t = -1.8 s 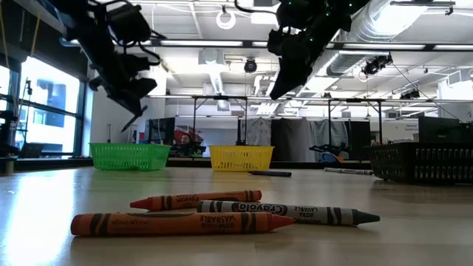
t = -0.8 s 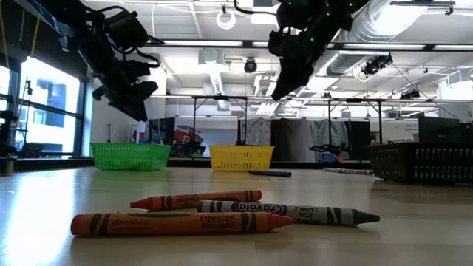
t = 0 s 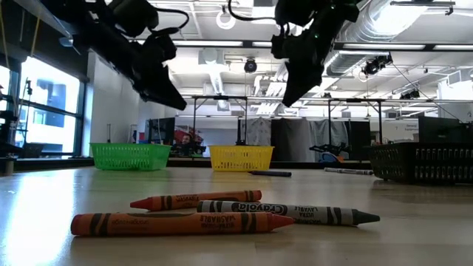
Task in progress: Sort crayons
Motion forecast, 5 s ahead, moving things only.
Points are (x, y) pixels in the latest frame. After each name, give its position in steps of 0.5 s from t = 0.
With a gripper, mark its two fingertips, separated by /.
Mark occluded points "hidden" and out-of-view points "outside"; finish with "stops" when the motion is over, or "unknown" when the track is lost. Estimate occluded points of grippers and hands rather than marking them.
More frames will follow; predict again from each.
dark purple crayon: (271, 174) (271, 174) (271, 174) (271, 174) (271, 174) (255, 141) (225, 81) (211, 58) (207, 51) (205, 48) (205, 47)
robot's left gripper: (184, 109)/(185, 107) (182, 103)/(183, 101) (171, 90)/(172, 87) (161, 74)/(161, 71) (159, 75)/(158, 71) (159, 75)/(160, 72) (191, 45)/(193, 42) (200, 47)/(202, 44) (197, 49)/(200, 47) (201, 39)/(203, 35) (203, 33)/(203, 33)
robot's right gripper: (285, 104)/(287, 106) (276, 149)/(279, 150) (276, 160)/(280, 160) (272, 167)/(276, 167) (272, 177)/(274, 177) (265, 146)/(265, 146) (218, 71)/(218, 71) (213, 62)/(213, 62) (208, 54)/(208, 54) (205, 48)/(205, 48) (204, 45)/(204, 45)

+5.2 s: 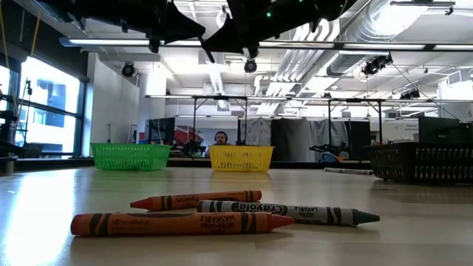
dark purple crayon: (205, 47) (176, 79) (147, 111) (129, 131) hidden hidden hidden hidden hidden hidden hidden
robot's left gripper: (203, 33)/(203, 33) (177, 61)/(177, 61) (137, 108)/(137, 108) (136, 129)/(140, 130) (167, 108)/(171, 107) (182, 81)/(185, 78) (189, 70)/(191, 67) (190, 78)/(193, 75) (193, 74)/(196, 71) (193, 74)/(196, 70) (197, 63)/(198, 59)
robot's right gripper: (204, 45)/(205, 46) (222, 65)/(225, 69) (227, 78)/(230, 82) (227, 78)/(230, 82) (227, 79)/(231, 82) (232, 83)/(236, 86) (230, 82)/(235, 85) (224, 72)/(230, 76) (231, 78)/(236, 81) (241, 89)/(247, 92) (278, 134)/(281, 136)

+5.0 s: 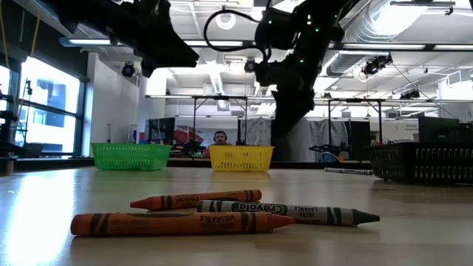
robot's left gripper: (197, 63)/(198, 59) (195, 51)/(196, 45) (186, 28)/(185, 19) (170, 23)/(167, 9) (67, 63)/(62, 42) outside outside outside outside outside (110, 124)/(110, 124)
robot's right gripper: (278, 134)/(281, 136) (284, 129)/(287, 132) (308, 113)/(309, 121) (376, 93)/(367, 107) (404, 91)/(388, 105) (403, 93)/(382, 105) (394, 98)/(376, 108) (392, 97)/(375, 107) (392, 97)/(375, 107) (386, 101)/(371, 111) (379, 116)/(371, 119)

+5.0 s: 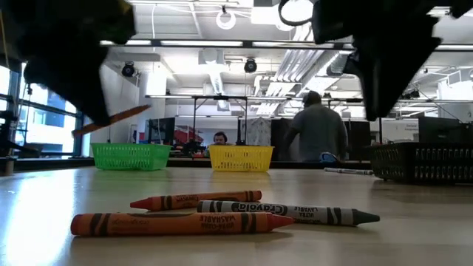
orange crayon: (111, 120) (157, 81) (202, 41) (235, 11) (251, 1) (263, 1) (262, 4) (290, 41) (357, 101) (414, 131) hidden
robot's left gripper: (110, 124)/(110, 124) (181, 71)/(181, 71) (199, 48)/(199, 48) (239, 17)/(239, 17) (253, 4)/(253, 4) (264, 3)/(264, 3) (264, 1)/(264, 1) (258, 6)/outside (250, 20)/(259, 10) (250, 20)/(259, 10) (247, 36)/(255, 25)
robot's right gripper: (379, 116)/(371, 119) (295, 99)/(294, 97) (260, 40)/(261, 50) outside/(257, 8) outside outside outside (261, 37)/(262, 37) (374, 108)/(374, 108) (408, 134)/(409, 134) (405, 122)/(407, 125)

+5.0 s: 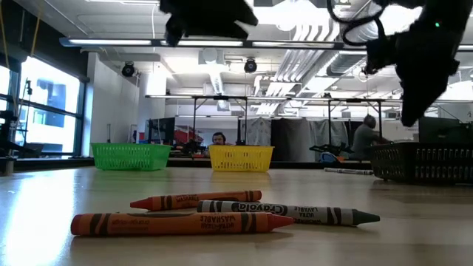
dark purple crayon: hidden hidden hidden hidden hidden hidden (34, 120) (103, 104) (153, 102) (143, 123) (134, 134)
robot's left gripper: (247, 36)/(255, 25) outside outside outside outside outside outside (130, 89)/(130, 89) (155, 103)/(155, 103) (136, 126)/(136, 126) (134, 135)/(134, 135)
robot's right gripper: (405, 122)/(407, 125) (354, 61)/(351, 74) (355, 59)/(353, 72) (360, 55)/(357, 68) (357, 55)/(355, 68) (360, 63)/(358, 74) (363, 69)/(360, 79) (350, 72)/(349, 79) (340, 72)/(341, 77) stops

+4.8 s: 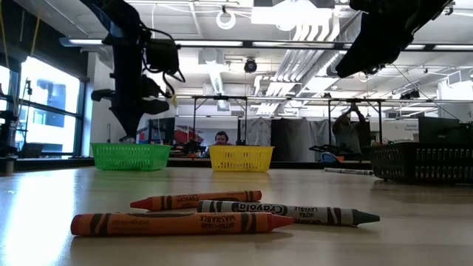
orange crayon: (197, 200) (197, 200) (197, 200) (197, 200) (197, 200) (197, 200) (197, 200) (195, 200) (199, 200) (224, 201) (236, 200)
robot's left gripper: (132, 134)/(132, 134) (135, 135)/(135, 135) (133, 135)/(137, 136) (165, 135)/(169, 133) (200, 107)/(203, 99) (201, 153)/(199, 146) (182, 151)/(175, 146) (177, 161)/(173, 157) (173, 207)/(166, 209) (188, 205)/(182, 208) (199, 202)/(195, 205)
robot's right gripper: (338, 72)/(339, 76) (338, 72)/(339, 76) (338, 72)/(339, 76) (338, 72)/(339, 76) (338, 71)/(340, 76) (338, 82)/(340, 86) (342, 102)/(343, 104) stops

